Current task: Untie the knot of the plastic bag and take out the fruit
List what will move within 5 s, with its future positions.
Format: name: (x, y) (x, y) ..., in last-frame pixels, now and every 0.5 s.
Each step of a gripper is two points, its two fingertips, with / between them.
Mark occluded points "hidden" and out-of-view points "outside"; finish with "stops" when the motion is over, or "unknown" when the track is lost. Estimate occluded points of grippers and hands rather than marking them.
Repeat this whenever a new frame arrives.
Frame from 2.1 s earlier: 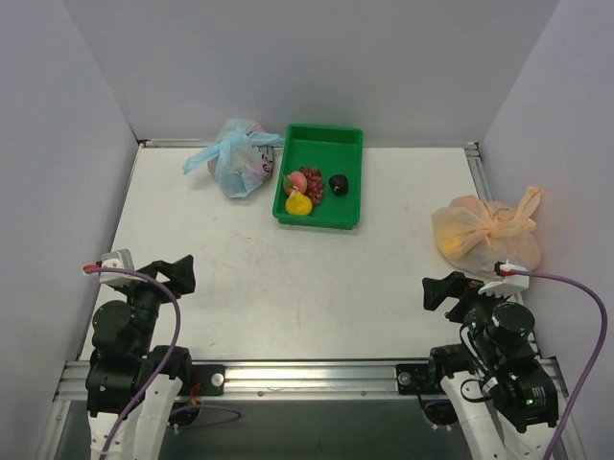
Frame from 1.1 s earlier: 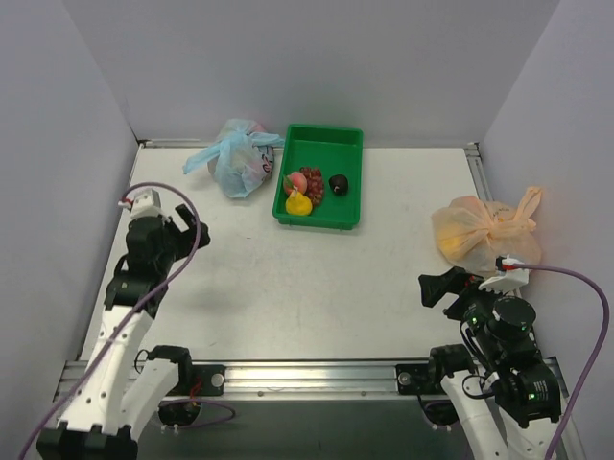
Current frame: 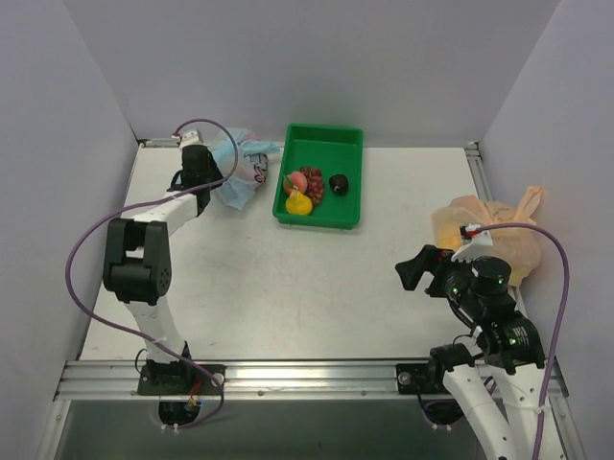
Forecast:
light blue plastic bag: (237, 169) (234, 231) (265, 264) (300, 284) (307, 286) (307, 286) (307, 285) (309, 284) (312, 283) (310, 288) (308, 290)
orange fruit: hidden hidden hidden (291, 305) (299, 308) (300, 309) (299, 308) (298, 304) (299, 301) (302, 308) (303, 309)
robot's left gripper: (217, 172)/(217, 172) (221, 217)/(221, 217) (288, 281)/(289, 281) (304, 260)/(330, 260) (259, 270)/(285, 270) (264, 273)/(291, 278) (278, 280)/(286, 281) (268, 268)/(268, 268) (247, 270)/(247, 270) (253, 274)/(253, 274) (250, 275)/(250, 275)
robot's right gripper: (396, 265)/(426, 268) (385, 263)/(412, 260) (379, 272)/(403, 269) (354, 285)/(377, 278) (313, 268)/(337, 253) (309, 270)/(321, 262) (316, 282)/(319, 279) (342, 260)/(342, 260) (366, 267)/(376, 267) (308, 280)/(324, 258) (319, 279)/(326, 266)

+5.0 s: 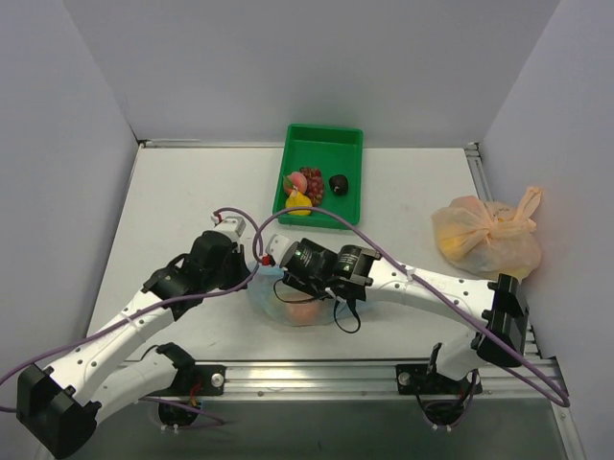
light blue plastic bag: (308, 290) (307, 290) (312, 287) (309, 284) (309, 278) (313, 278) (313, 277) (312, 277) (311, 277) (311, 272) (315, 278)
robot's left gripper: (250, 275)/(250, 275) (243, 275)/(243, 275) (236, 273)/(236, 273) (222, 274)/(222, 274) (214, 266)/(245, 261) (258, 256)/(293, 264) (263, 237)/(300, 239) (254, 237)/(290, 237) (218, 237)/(241, 234) (227, 235)/(227, 235) (242, 256)/(242, 256)
robot's right gripper: (317, 280)/(324, 265) (331, 268)/(332, 267) (353, 258)/(353, 258) (353, 251)/(353, 251) (346, 244)/(346, 244) (333, 248)/(333, 248) (336, 248)/(336, 248) (338, 250)/(338, 250) (360, 248)/(360, 248) (377, 238)/(377, 238) (357, 229)/(394, 225)

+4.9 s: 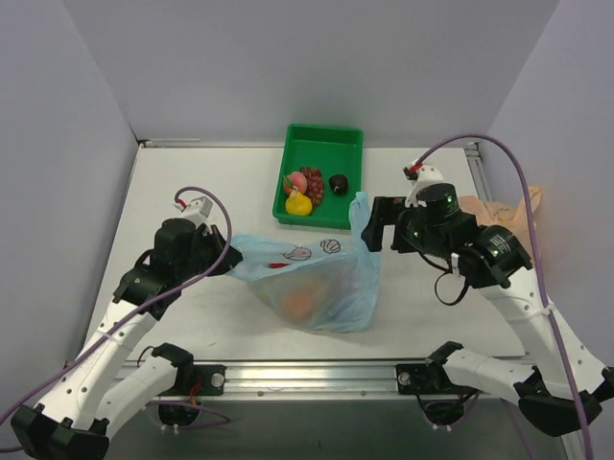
light blue plastic bag: (315, 278) (315, 281) (305, 292) (307, 295) (308, 253) (312, 267) (313, 265) (314, 267) stops
yellow banana bunch: (299, 291) (299, 291) (296, 291) (297, 291) (301, 277) (302, 264) (303, 265) (303, 265) (305, 265) hidden (305, 267)
orange fruit: (299, 305) (299, 305) (297, 307) (294, 304) (307, 289) (308, 283) (305, 280) (304, 280) (305, 280) hidden (302, 275)
robot's left gripper: (241, 256)/(241, 256) (237, 258)/(237, 258) (229, 270)/(229, 270) (244, 281)/(244, 281) (236, 221)/(236, 221) (243, 283)/(243, 283) (222, 257)/(250, 247) (202, 240)/(237, 234) (254, 250)/(291, 257) (235, 279)/(269, 280) (241, 277)/(273, 270)
robot's right gripper: (362, 235)/(397, 233) (313, 244)/(351, 230) (359, 279)/(389, 270) (350, 278)/(350, 278) (367, 200)/(367, 200) (381, 266)/(382, 267) (383, 247)/(414, 253) (383, 242)/(421, 237) (348, 263)/(385, 255) (356, 285)/(381, 287) (357, 279)/(357, 279)

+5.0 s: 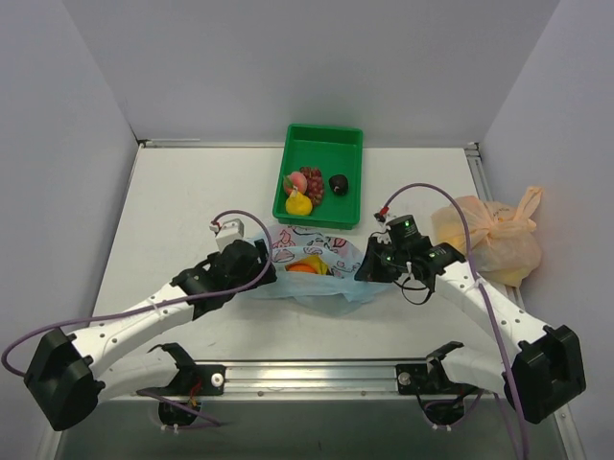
yellow banana bunch: (305, 267) (304, 270) (303, 271) hidden hidden hidden hidden (291, 275) stops
orange fruit: (302, 275) (302, 276) (301, 277) hidden hidden hidden (287, 285) stops
robot's left gripper: (242, 276)/(273, 268) (251, 277)/(278, 263) (268, 273)/(268, 273) (256, 261)/(256, 261) (255, 269)/(255, 269) (257, 277)/(257, 277) (256, 278)/(260, 278) (259, 286)/(259, 286) (261, 291)/(261, 291) (258, 290)/(258, 290) (252, 288)/(252, 288)
robot's right gripper: (356, 279)/(356, 279) (351, 279)/(351, 279) (364, 274)/(364, 274) (366, 270)/(380, 274) (322, 257)/(345, 243) (275, 271)/(291, 258) (274, 269)/(274, 269) (278, 247)/(278, 247) (293, 233)/(293, 233) (288, 227)/(310, 218) (328, 308)/(348, 294)

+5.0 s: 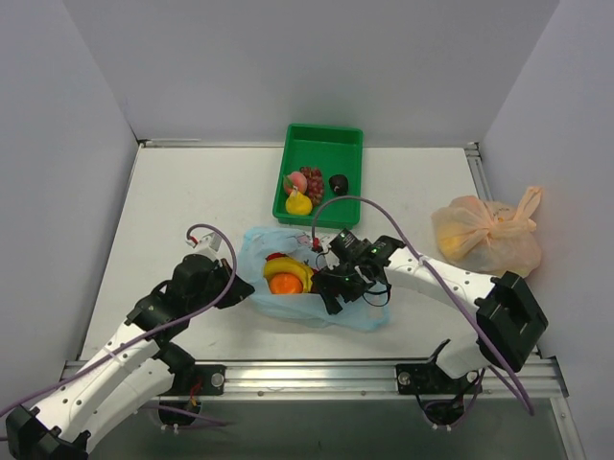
dark red apple: (322, 287) (323, 288) hidden hidden hidden hidden hidden (323, 268) (332, 214) (340, 204) (343, 196)
robot's right gripper: (331, 311)/(351, 297) (332, 305)/(353, 289) (304, 286)/(310, 280) (295, 334)/(296, 333) (297, 301)/(309, 287) (310, 298)/(327, 282) (322, 300)/(336, 288) (311, 289)/(326, 278) (317, 213)/(334, 205) (326, 203)/(352, 200) (308, 205)/(334, 200)

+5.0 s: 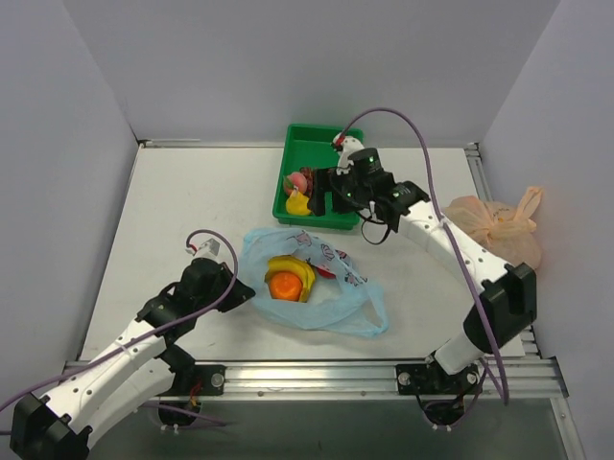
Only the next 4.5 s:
yellow banana bunch: (292, 275) (292, 275) (292, 275) (288, 273) (290, 275) (296, 282) (301, 282) (318, 221) (334, 160) (333, 151)
robot's left gripper: (253, 291)/(253, 291) (253, 291)/(253, 291) (253, 292)/(253, 292) (255, 292)/(255, 292) (255, 292)/(255, 292) (250, 290)/(250, 290) (240, 288)/(240, 288) (242, 289)/(242, 289) (248, 290)/(248, 290) (249, 288)/(249, 288)
robot's right gripper: (308, 206)/(334, 201) (295, 277)/(311, 270) (293, 274)/(309, 267) (289, 275)/(299, 269) (293, 275)/(296, 273) (309, 282)/(313, 279) (323, 282)/(325, 279) (332, 228)/(335, 226) (353, 168)/(357, 167) (343, 147)/(356, 144)

